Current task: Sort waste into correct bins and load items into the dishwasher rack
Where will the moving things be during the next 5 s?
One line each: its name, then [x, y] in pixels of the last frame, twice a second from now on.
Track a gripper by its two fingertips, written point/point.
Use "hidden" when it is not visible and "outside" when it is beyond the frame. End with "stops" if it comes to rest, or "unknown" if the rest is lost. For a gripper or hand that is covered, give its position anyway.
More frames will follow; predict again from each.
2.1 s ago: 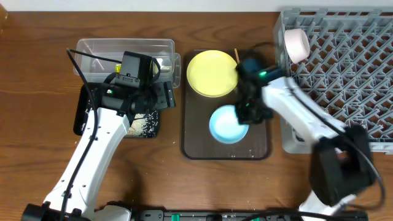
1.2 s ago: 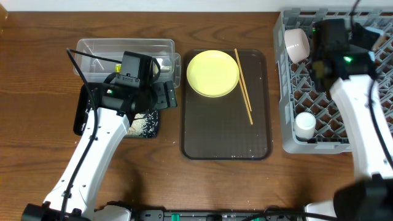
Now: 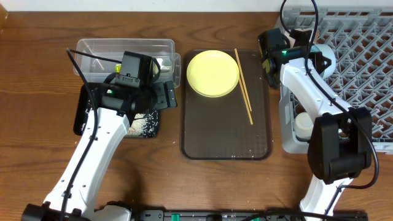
light blue bowl: [322, 61] [322, 65] [314, 74] [306, 83] [301, 88] stops
yellow plate: [212, 74] [212, 74] [212, 74] [212, 74] [212, 74] [213, 75] [212, 81] [247, 69] [330, 31] [354, 37] [336, 42]
robot's right gripper: [329, 62]/[329, 62] [330, 66]/[330, 66] [316, 72]/[324, 71] [282, 76]/[300, 71] [236, 63]/[253, 63] [232, 89]/[243, 93] [234, 94]/[234, 94] [251, 68]/[251, 68] [373, 42]/[373, 42] [381, 39]/[381, 39] [345, 43]/[362, 43]

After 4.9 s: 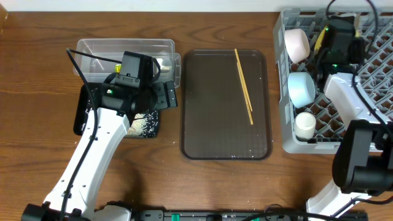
wooden chopstick: [243, 80] [243, 80] [243, 80] [243, 80] [243, 80] [245, 91] [246, 100] [244, 101] [265, 94] [358, 85] [330, 98]
wooden chopstick: [244, 94] [244, 94] [244, 94] [244, 94] [244, 94] [243, 99] [244, 107] [244, 101] stops
robot's right gripper: [358, 42]/[361, 42] [319, 54]/[353, 54] [269, 41]/[291, 42] [232, 72]/[250, 71] [238, 86]/[250, 85] [245, 99]/[245, 99] [246, 108]/[246, 108] [244, 100]/[244, 100] [262, 80]/[262, 80] [358, 76]/[358, 76] [337, 87]/[347, 86]

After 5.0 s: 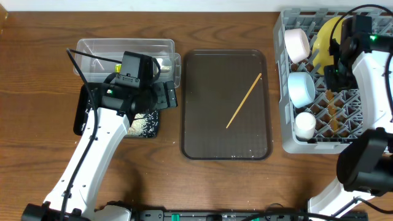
wooden chopstick: [330, 98] [323, 103] [320, 106] stops
wooden chopstick: [244, 101] [244, 101] [244, 101] [244, 101] [246, 102] [262, 93] [325, 64] [342, 82] [336, 94] [331, 106] [330, 108]
robot's right gripper: [337, 87]/[347, 86] [306, 83]/[322, 82] [245, 77]/[261, 79] [244, 98]/[252, 99] [248, 102]/[248, 102] [253, 94]/[253, 94] [332, 63]/[332, 63] [338, 81]/[338, 81] [328, 88]/[337, 86] [311, 79]/[335, 73] [309, 78]/[349, 64]

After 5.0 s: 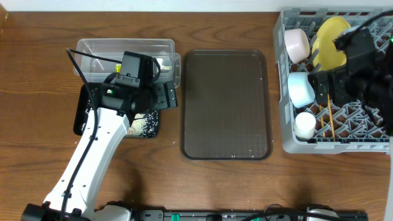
robot's left gripper: [148, 98]/[176, 94] [148, 98]/[176, 94] [148, 98]/[176, 94] [148, 98]/[176, 94] [148, 98]/[176, 94] [148, 98]/[176, 94] [140, 93]/[169, 89] [119, 106]/[147, 103] [109, 124]/[138, 122] stops
robot's right gripper: [309, 78]/[349, 64] [312, 76]/[355, 62] [300, 104]/[340, 97] [282, 128]/[315, 123] stops

